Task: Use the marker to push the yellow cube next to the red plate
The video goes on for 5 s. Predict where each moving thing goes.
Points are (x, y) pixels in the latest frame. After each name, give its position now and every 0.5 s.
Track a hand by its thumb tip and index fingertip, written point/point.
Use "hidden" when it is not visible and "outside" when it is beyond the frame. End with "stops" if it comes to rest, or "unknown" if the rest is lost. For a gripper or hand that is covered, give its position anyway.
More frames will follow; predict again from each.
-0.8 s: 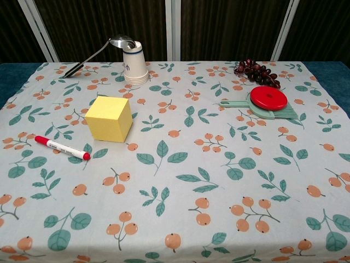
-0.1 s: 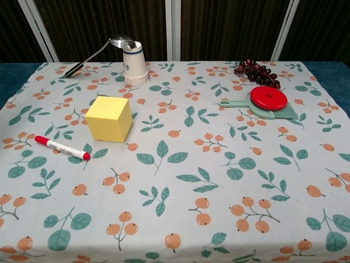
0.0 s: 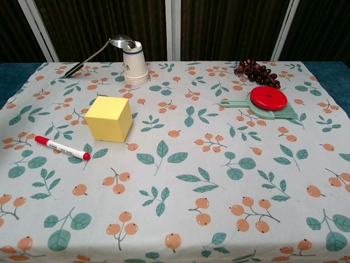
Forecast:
white marker with red cap: (62, 148) (62, 148) (62, 148) (62, 148) (62, 148) (62, 146) (52, 135) (35, 124) (63, 123) (87, 120) (102, 115)
yellow cube: (109, 119) (109, 119) (109, 119) (109, 119) (109, 119) (109, 119) (109, 119) (109, 119) (112, 119) (136, 114) (149, 109)
five-fingered robot hand: outside (43, 146)/(65, 119) (50, 151)/(67, 130) (56, 153)/(66, 139) (58, 151)/(63, 141) (58, 149)/(59, 141) (49, 139)/(47, 131) (34, 129)/(30, 121) (58, 127)/(55, 119) (83, 124)/(79, 115) (98, 119)/(93, 111)

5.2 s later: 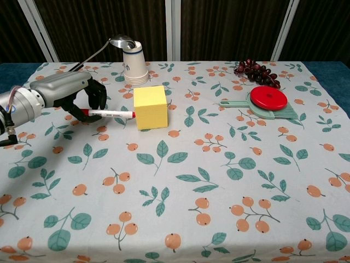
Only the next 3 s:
white marker with red cap: (107, 113) (110, 111) (145, 105) (177, 104) (142, 107) (102, 122) (106, 125)
yellow cube: (151, 107) (154, 107) (188, 105) (222, 104) (217, 107) stops
five-fingered robot hand: (101, 117)/(95, 109) (104, 115)/(98, 107) (137, 109)/(131, 101) (173, 107)/(167, 99) (135, 110)/(130, 102) (88, 120)/(90, 108) (52, 105)/(69, 77)

